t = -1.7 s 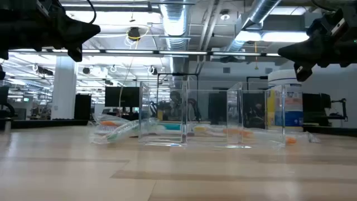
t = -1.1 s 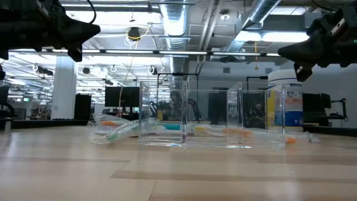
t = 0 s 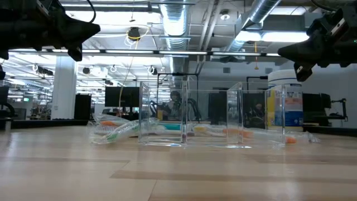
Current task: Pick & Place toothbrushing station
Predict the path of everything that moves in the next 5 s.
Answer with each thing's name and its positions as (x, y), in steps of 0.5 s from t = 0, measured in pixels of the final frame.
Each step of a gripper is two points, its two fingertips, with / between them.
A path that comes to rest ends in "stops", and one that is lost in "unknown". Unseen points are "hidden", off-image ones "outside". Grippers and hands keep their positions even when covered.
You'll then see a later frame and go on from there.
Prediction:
robot's left gripper: (100, 29)/(100, 29) outside outside outside outside (98, 6)/(98, 5) (129, 12)/(129, 11) (156, 80)/(155, 79) (166, 105)/(162, 107) (166, 123)/(162, 125) (166, 116)/(162, 119)
robot's right gripper: (277, 53)/(277, 53) outside outside outside outside outside outside outside outside stops

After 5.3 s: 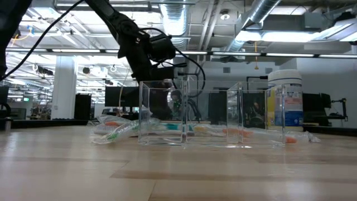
teal mouthwash bottle with white cap: (168, 127) (170, 127) (170, 126) (182, 64) (158, 2) hidden hidden hidden hidden hidden hidden
robot's left gripper: (168, 116)/(164, 119) (166, 131)/(161, 134) (168, 131)/(165, 132) (184, 63)/(185, 60) outside outside outside stops

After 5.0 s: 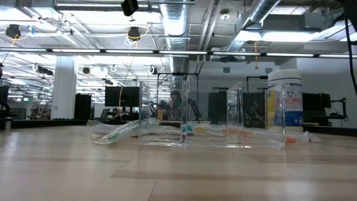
robot's left gripper: outside outside outside outside outside outside outside outside outside outside (143, 2)/outside

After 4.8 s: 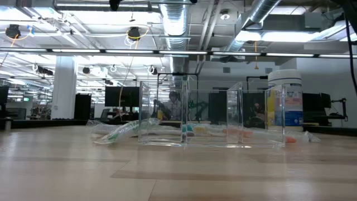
teal mouthwash bottle with white cap: hidden hidden hidden (214, 15) (212, 25) (209, 41) (205, 56) (202, 67) (199, 81) (194, 97) (191, 105)
clear acrylic organizer: (211, 114) (211, 114) (211, 114) (211, 114) (211, 114) (211, 114) (211, 114) (211, 114) (205, 114) (196, 114) (192, 114)
robot's left gripper: outside (145, 9)/outside (150, 20)/(151, 12) (152, 24)/(152, 16) (150, 21)/(150, 14) (150, 21)/(150, 14) (150, 21)/(150, 14) (148, 34)/(149, 27) stops
robot's right gripper: outside outside outside outside (216, 2)/(221, 10) (213, 17)/(218, 24) (206, 36)/(211, 42) (203, 48)/(209, 54) (197, 73)/(203, 78) (194, 80)/(200, 83) (189, 82)/(196, 86)

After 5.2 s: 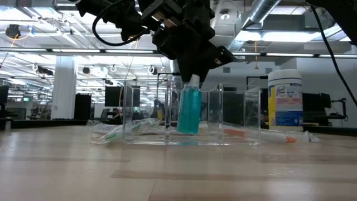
robot's left gripper: (150, 32)/(150, 26) (150, 32)/(150, 25) (150, 32)/(150, 25) (150, 32)/(150, 25) (150, 32)/(150, 25) (149, 32)/(150, 25) (154, 46)/(155, 41) (165, 77)/(164, 76) (178, 95)/(175, 97) (193, 108)/(190, 110) (190, 120)/(187, 121)
robot's right gripper: (188, 82)/(195, 86) (186, 82)/(194, 86) (181, 80)/(193, 86) (174, 73)/(189, 81) (167, 63)/(181, 72) (158, 38)/(169, 48) (185, 17)/(191, 23) outside/(213, 5) outside/(213, 4) outside/(213, 4) outside/(211, 2)

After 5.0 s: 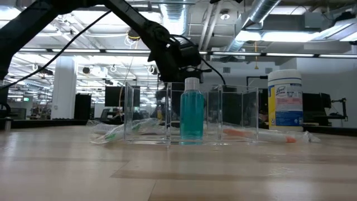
robot's left gripper: (190, 120)/(187, 121) (192, 122)/(188, 124) (192, 121)/(188, 124) (192, 123)/(188, 126) (192, 123)/(189, 125) (185, 124)/(184, 125) (191, 101)/(190, 102) (192, 98)/(189, 99) (184, 123)/(177, 124) (190, 137)/(184, 139) (191, 138)/(190, 138)
robot's right gripper: outside/(211, 2) outside outside outside outside outside outside stops

